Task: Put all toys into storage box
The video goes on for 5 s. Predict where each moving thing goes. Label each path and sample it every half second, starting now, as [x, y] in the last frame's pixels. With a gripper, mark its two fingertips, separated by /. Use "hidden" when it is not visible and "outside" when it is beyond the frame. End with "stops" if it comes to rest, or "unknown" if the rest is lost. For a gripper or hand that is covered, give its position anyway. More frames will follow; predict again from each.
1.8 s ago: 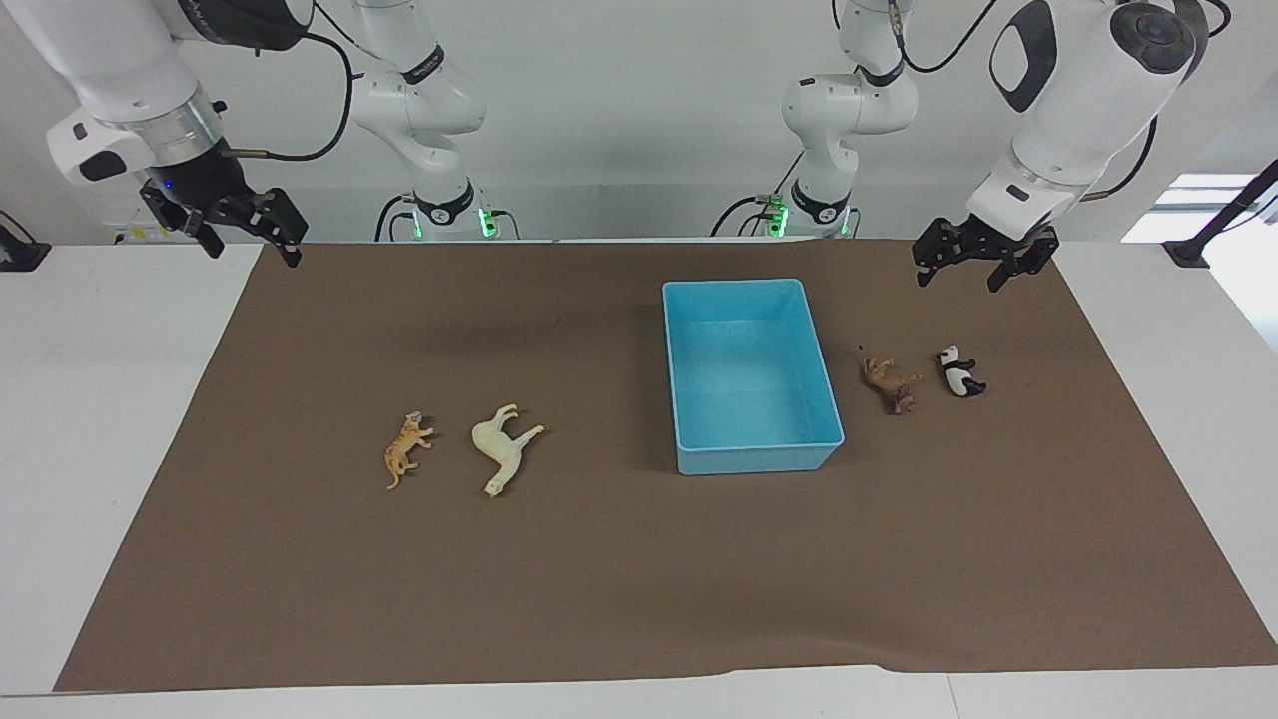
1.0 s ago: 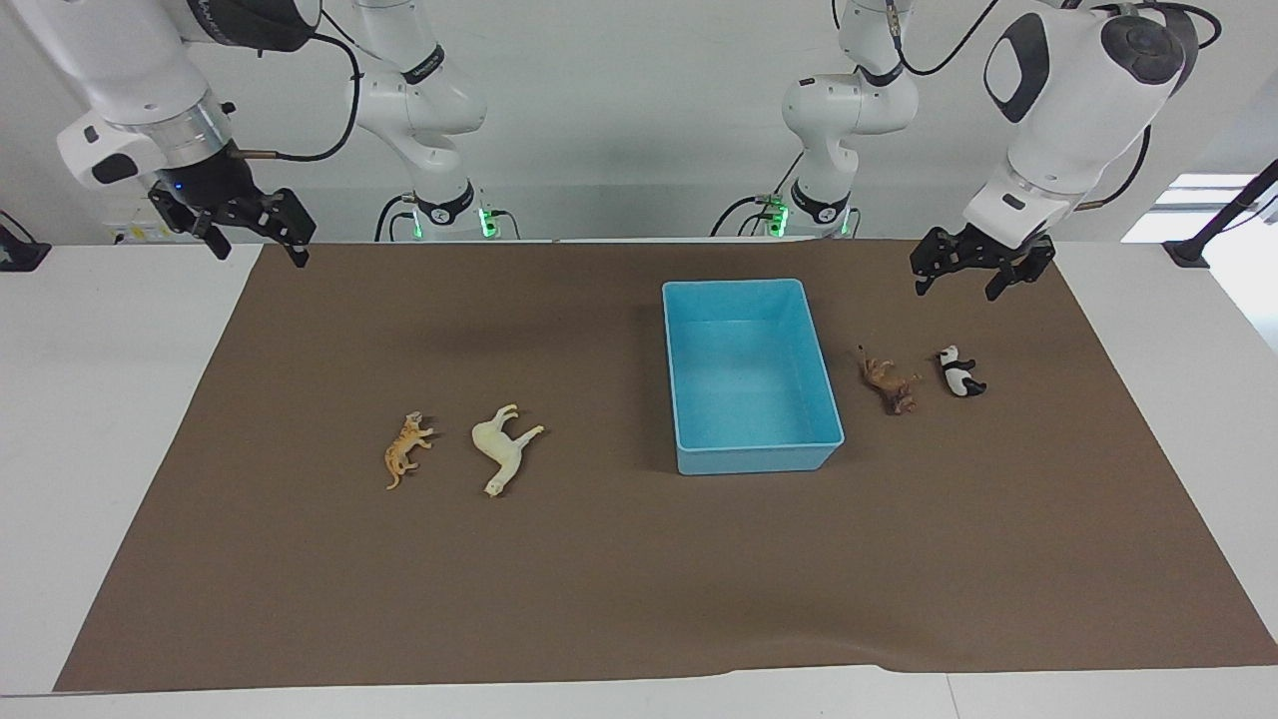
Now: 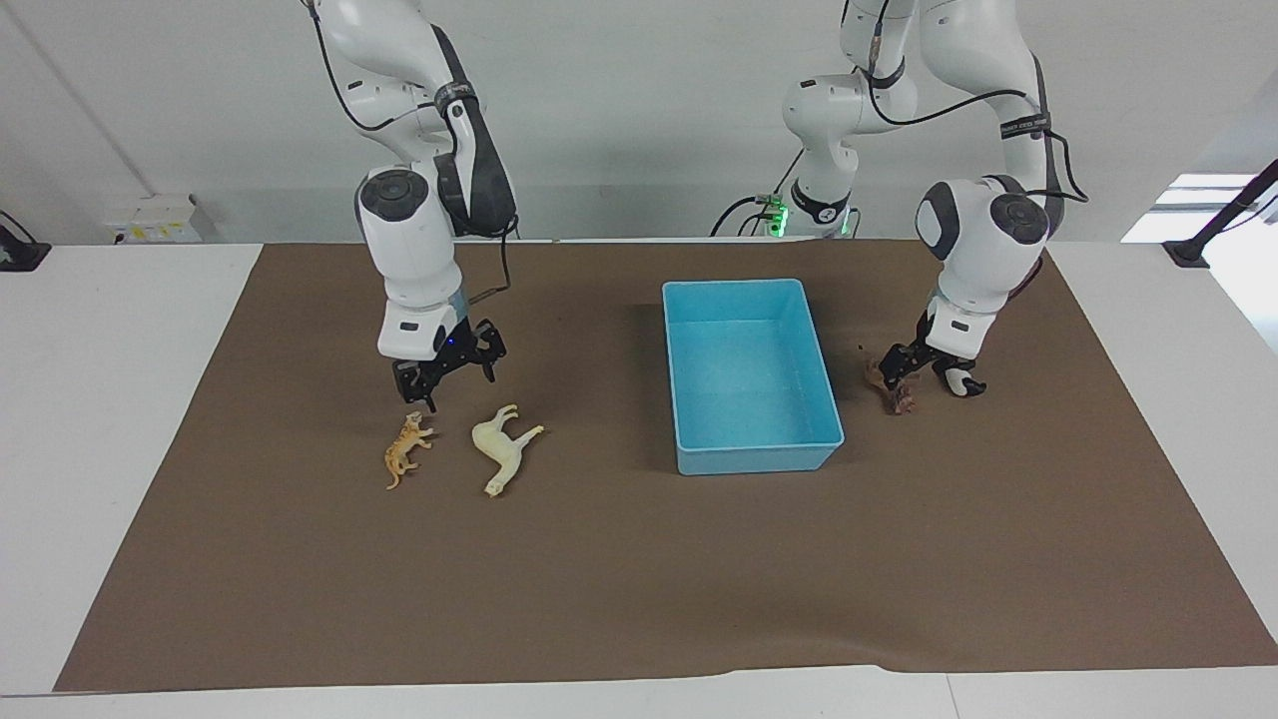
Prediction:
cream toy horse: [501, 447] [501, 447] [501, 447] [505, 450] [504, 439] [498, 409] [498, 398] [544, 378] [553, 378] [495, 408] [433, 433]
brown toy lion: [889, 383] [889, 383] [889, 383] [890, 383] [884, 381] [869, 375] [865, 372] [821, 364] [767, 353] [743, 347] [740, 361]
robot's left gripper: [891, 387]/[935, 374] [884, 389]/[927, 375] [882, 392]/[925, 378] [878, 394]/[920, 380] [878, 396]/[908, 387] [870, 395]/[898, 383] [870, 395]/[898, 383] [852, 382]/[880, 368] [719, 353]/[747, 338] [733, 361]/[760, 344] [735, 363]/[763, 345]
robot's right gripper: [434, 408]/[487, 381] [461, 440]/[510, 411] [472, 460]/[520, 431] [486, 460]/[522, 437] [492, 457]/[513, 444] [480, 383]/[510, 376] [482, 397]/[511, 389] [505, 383]/[536, 378] [614, 339]/[643, 337] [470, 409]/[502, 404] [414, 429]/[448, 424]

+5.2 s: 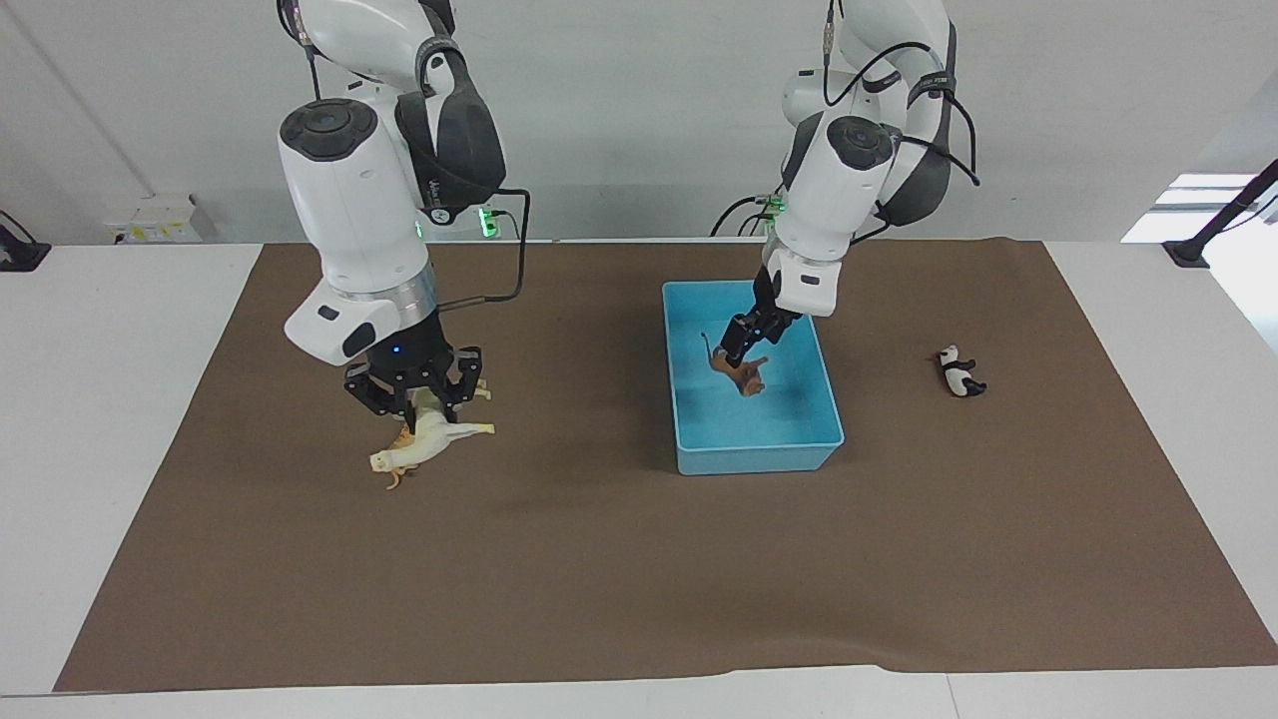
cream toy horse: [429, 433] [443, 430] [598, 397] [735, 380] [754, 402] stops
brown toy lion: [739, 369] [707, 425] stops
toy panda: [961, 373] [961, 373] [961, 373] [961, 373] [961, 373] [961, 373] [964, 366] [837, 367] [783, 383] [791, 399] [791, 399]
robot's left gripper: [734, 364]/[769, 342] [817, 362]/[861, 339] [963, 373]/[1016, 367] [973, 396]/[1027, 395] [947, 391]/[997, 391] [953, 396]/[981, 396] [962, 394]/[990, 391] [814, 383]/[841, 372] [780, 389]/[818, 370] [861, 342]/[912, 324] [890, 267]/[952, 263]
robot's right gripper: [417, 429]/[451, 423] [428, 427]/[461, 421] [624, 361]/[653, 358] [726, 381]/[751, 380] [723, 386]/[766, 385] [605, 359]/[675, 366] [365, 388]/[432, 410] [342, 429]/[385, 463] [378, 439]/[423, 463] [383, 443]/[425, 466] [391, 456]/[415, 470]

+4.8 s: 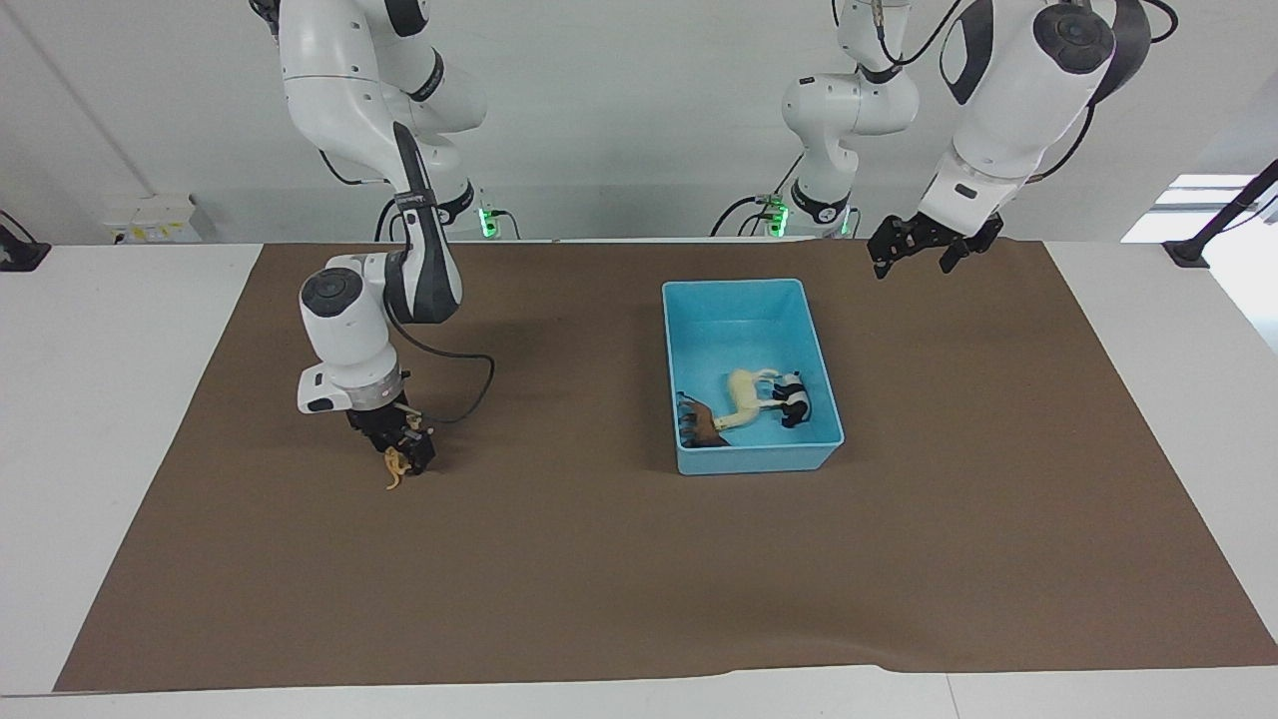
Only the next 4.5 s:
orange toy tiger: [407, 445] [410, 441] [497, 418] [606, 397] [723, 394] [717, 407] stops
robot's left gripper: [882, 274]/[942, 268] [914, 274]/[977, 273] [914, 281]/[978, 280] [916, 280]/[981, 279] [928, 273]/[995, 272] stops
robot's right gripper: [383, 451]/[419, 471] [390, 454]/[415, 468] [462, 419]/[478, 425] [612, 400]/[628, 407] [736, 400]/[751, 406] [692, 385]/[743, 408] [479, 380]/[547, 393] [271, 352]/[350, 352] [219, 268]/[294, 271] [196, 284]/[270, 291]

